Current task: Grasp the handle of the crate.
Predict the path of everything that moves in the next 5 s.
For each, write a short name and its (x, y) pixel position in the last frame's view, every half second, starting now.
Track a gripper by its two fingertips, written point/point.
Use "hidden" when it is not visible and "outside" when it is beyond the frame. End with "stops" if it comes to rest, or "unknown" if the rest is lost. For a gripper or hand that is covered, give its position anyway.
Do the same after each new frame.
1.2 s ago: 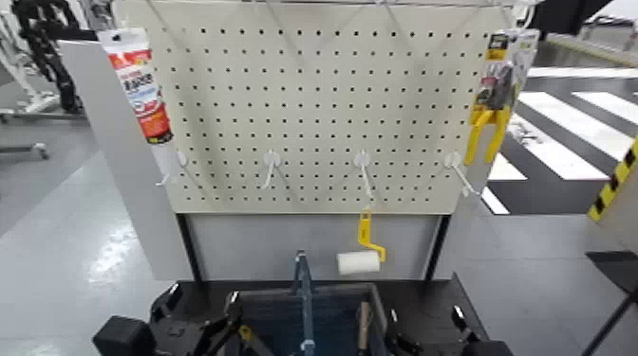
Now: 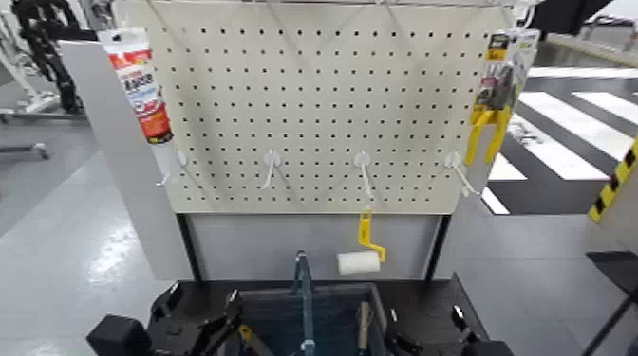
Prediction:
gray crate with blue handle: (307, 329) (307, 329) (307, 329) (307, 329) (307, 329) (307, 329) (307, 329) (311, 332) (317, 335) (319, 337) (322, 338)
left gripper: (177, 284)/(236, 291) (225, 280)/(252, 292) (273, 275)/(268, 292) (298, 273)/(286, 295) (310, 273)/(296, 296) (320, 276)/(306, 297) (324, 290)/(316, 297) (329, 297)/(321, 304) (335, 304)/(327, 310) (342, 308)/(332, 314) (348, 311)/(338, 317)

